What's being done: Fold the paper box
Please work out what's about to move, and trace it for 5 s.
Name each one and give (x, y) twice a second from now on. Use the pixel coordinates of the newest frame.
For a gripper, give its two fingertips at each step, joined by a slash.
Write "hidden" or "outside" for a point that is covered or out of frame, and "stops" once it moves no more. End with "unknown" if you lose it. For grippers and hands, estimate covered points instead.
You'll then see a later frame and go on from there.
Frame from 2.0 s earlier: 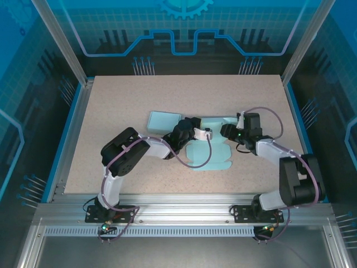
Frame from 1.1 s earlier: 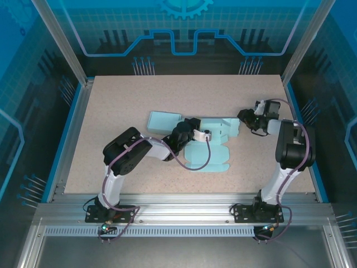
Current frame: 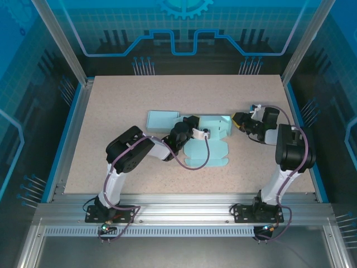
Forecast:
light teal foldable paper box: (205, 138) (204, 136) (202, 137) (203, 137) (203, 137) (204, 137) (203, 137) (204, 142) (205, 147) (206, 149) (206, 151)
robot's left gripper: (198, 118)/(198, 118) (197, 115)/(197, 116) (197, 117)/(197, 117) (197, 117)/(197, 118) (195, 117)/(195, 117) (197, 117)/(197, 117) (194, 104)/(201, 122) (167, 99)/(188, 106) (163, 123)/(180, 122) (168, 130)/(185, 130) (172, 131)/(185, 130)
robot's right gripper: (230, 117)/(231, 120) (226, 118)/(228, 120) (220, 123)/(223, 125) (217, 128)/(221, 129) (212, 127)/(218, 128) (214, 123)/(220, 124) (216, 124)/(217, 124) (219, 126)/(220, 125) (220, 132)/(221, 131) (222, 133)/(223, 133) (221, 135)/(222, 134)

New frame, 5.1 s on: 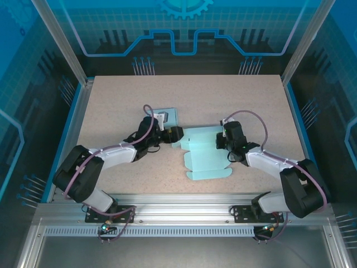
light teal foldable paper box: (206, 151) (204, 145) (204, 145) (205, 145) (205, 145) (204, 145) (204, 145) (202, 145) (201, 146) stops
robot's left gripper: (171, 131)/(182, 131) (166, 140)/(175, 138) (169, 129)/(178, 125) (172, 125)/(179, 120) (173, 128)/(182, 124) (174, 130)/(185, 129) (175, 128)/(184, 126) (174, 123)/(182, 120) (181, 131)/(188, 130) (178, 130)/(186, 129) (165, 130)/(174, 129)

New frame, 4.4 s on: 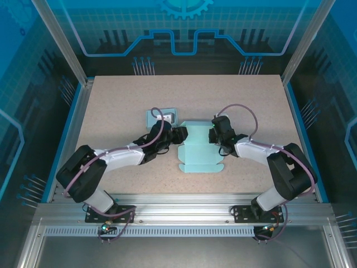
robot's left gripper: (178, 131)/(185, 130) (172, 133)/(180, 132) (148, 128)/(156, 126) (162, 132)/(169, 131) (171, 136)/(177, 137) (176, 137)/(182, 139) (179, 133)/(183, 135) (173, 128)/(178, 130) (179, 133)/(184, 135) (174, 124)/(183, 128) (160, 128)/(174, 131)

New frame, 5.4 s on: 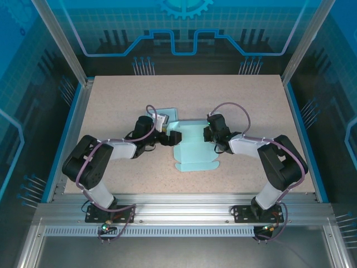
robot's left gripper: (169, 131)/(182, 135) (176, 133)/(186, 138) (175, 136)/(185, 140) (178, 135)/(188, 136) (180, 137)/(191, 142) (180, 137)/(188, 142) (181, 130)/(188, 134) (180, 128)/(182, 129) (179, 131)/(180, 132) (176, 136)/(177, 136) (174, 136)/(175, 136)

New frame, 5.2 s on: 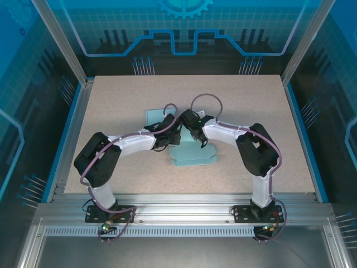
light teal foldable paper box: (192, 143) (189, 146) (185, 155) (186, 150) (188, 150) (189, 155) (187, 158) (187, 158) (187, 158) (187, 158) (191, 157)
robot's left gripper: (172, 136)/(174, 136) (169, 140)/(170, 140) (166, 150)/(167, 150) (165, 147)/(169, 147) (168, 145)/(169, 145) (156, 138)/(172, 138) (148, 139)/(160, 138) (152, 140)/(160, 139) (154, 146)/(159, 146) (157, 152)/(160, 152) (169, 156)/(172, 156)
robot's right gripper: (205, 132)/(209, 131) (203, 137)/(205, 136) (200, 150)/(202, 149) (201, 151)/(203, 151) (203, 151)/(205, 151) (201, 150)/(203, 149) (198, 150)/(202, 146) (188, 140)/(198, 131) (208, 128)/(219, 123) (220, 173)/(227, 173) (209, 163)/(216, 164)

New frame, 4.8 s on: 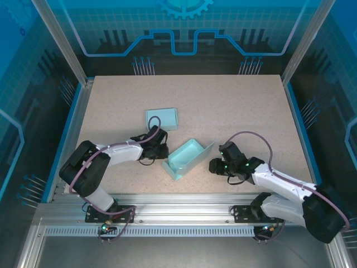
light teal foldable paper box: (188, 159) (196, 154) (199, 143) (200, 141) (200, 140) (200, 135) (199, 132) stops
robot's left gripper: (162, 154)/(165, 153) (176, 158)/(179, 157) (173, 152)/(180, 152) (171, 138)/(180, 140) (176, 138)/(180, 139) (179, 138)/(181, 139) (178, 137)/(180, 138) stops
robot's right gripper: (211, 166)/(218, 167) (209, 146)/(216, 148) (217, 123)/(225, 125) (230, 145)/(241, 150) (217, 162)/(227, 169) (212, 157)/(224, 164) (208, 152)/(220, 159) (205, 144)/(216, 150) (205, 142)/(215, 146) (209, 146)/(222, 152) (203, 140)/(214, 146)

